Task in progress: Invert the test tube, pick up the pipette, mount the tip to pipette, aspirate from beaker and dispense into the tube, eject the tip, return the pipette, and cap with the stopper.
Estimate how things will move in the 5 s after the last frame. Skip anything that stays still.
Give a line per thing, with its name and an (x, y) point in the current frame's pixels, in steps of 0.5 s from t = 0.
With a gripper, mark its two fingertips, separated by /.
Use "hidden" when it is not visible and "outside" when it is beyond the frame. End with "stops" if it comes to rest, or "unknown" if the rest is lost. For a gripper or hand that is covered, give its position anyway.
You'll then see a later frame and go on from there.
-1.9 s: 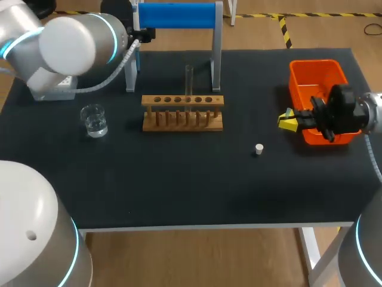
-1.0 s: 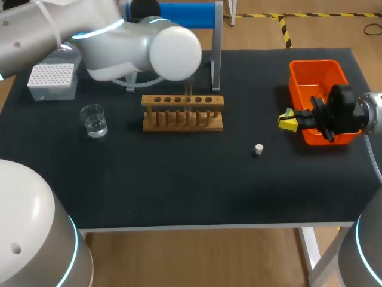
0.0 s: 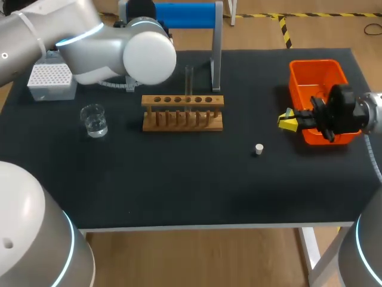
robot's left gripper: (124, 23)/(153, 22) (127, 22)/(147, 21) (129, 20)/(143, 20) (129, 18)/(142, 18) (129, 18)/(142, 18) (129, 18)/(141, 18) (131, 19)/(139, 19) (132, 15)/(140, 15) outside outside outside

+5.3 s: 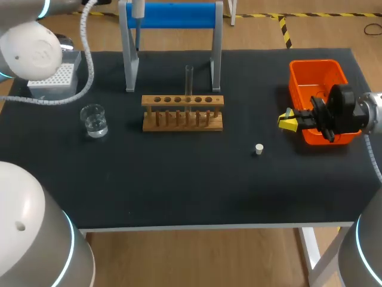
white and blue pipette: (138, 2) (141, 5) (151, 16) (174, 21) (197, 27) (202, 29) stops
translucent blue pipette tip: (287, 117) (287, 117) (287, 117) (287, 117) (287, 117) (287, 117) (287, 117) (287, 116) (286, 116) (286, 115) (265, 109)
robot's left gripper: outside outside outside/(156, 2) outside/(186, 5) (203, 7)/(203, 13) (207, 10)/(208, 16) stops
robot's right gripper: (277, 123)/(277, 121) (277, 123)/(277, 121) (277, 123)/(277, 121) (277, 123)/(277, 121) (277, 123)/(277, 121) (277, 123)/(277, 121) (277, 123)/(277, 121) (277, 123)/(277, 121) (277, 123)/(277, 121) (277, 123)/(277, 121) (256, 115)/(256, 114)

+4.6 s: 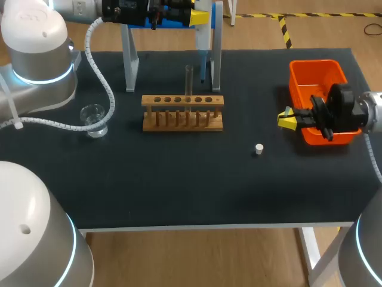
translucent blue pipette tip: (286, 115) (260, 109) (235, 106) (214, 105) (205, 103) (205, 102) (205, 98) (206, 97) (206, 95) (204, 94) (203, 93)
robot's right gripper: (277, 122)/(276, 120) (250, 115)/(250, 113) (226, 112)/(225, 111) (206, 111)/(206, 109) (197, 109)/(197, 107) (196, 108)/(196, 106) (197, 104)/(197, 103) (198, 103)/(198, 102) (197, 101)/(197, 100) (195, 100)/(195, 99) (194, 98)/(194, 97)

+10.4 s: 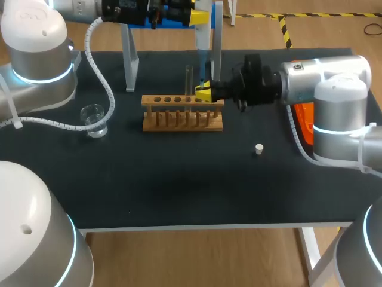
white and blue pipette: (203, 27) (203, 27) (203, 24) (204, 21) (203, 26) (203, 27) (203, 27) (203, 27) (193, 27) (152, 27) (112, 34)
translucent blue pipette tip: (202, 88) (200, 88) (201, 85) (202, 83) (201, 87) (201, 89) (201, 89) (200, 89) (191, 88) (153, 87) (120, 91)
robot's left gripper: (209, 8)/(209, 14) (209, 8)/(209, 14) (209, 6)/(209, 12) (209, 3)/(210, 8) (209, 8)/(209, 14) (209, 9)/(209, 14) (209, 9)/(209, 14) (209, 9)/(209, 14) (203, 7)/(204, 13) (153, 7)/(155, 13) (99, 14)/(102, 19)
robot's right gripper: (193, 93)/(193, 92) (191, 92)/(191, 91) (191, 89)/(191, 88) (193, 85)/(193, 84) (192, 88)/(192, 82) (206, 116)/(202, 92) (239, 137)/(231, 110) stops

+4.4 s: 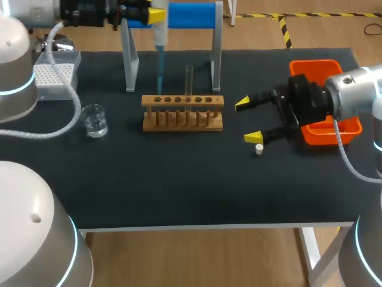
white and blue pipette: (160, 25) (120, 32) (80, 39) (78, 40) stops
translucent blue pipette tip: (160, 87) (127, 90) (94, 93) (93, 93) (90, 91) stops
robot's left gripper: (165, 6)/(166, 12) (108, 12)/(111, 17) (80, 21)/(83, 27) (77, 22)/(80, 28) stops
robot's right gripper: (242, 137)/(233, 110) (242, 137)/(233, 110) (242, 137)/(233, 110) (242, 137)/(233, 110) (242, 137)/(233, 110) (242, 137)/(233, 110) (230, 137)/(224, 110) (193, 139)/(192, 112) (164, 136)/(167, 109) (147, 131)/(152, 106) (138, 135)/(144, 110)

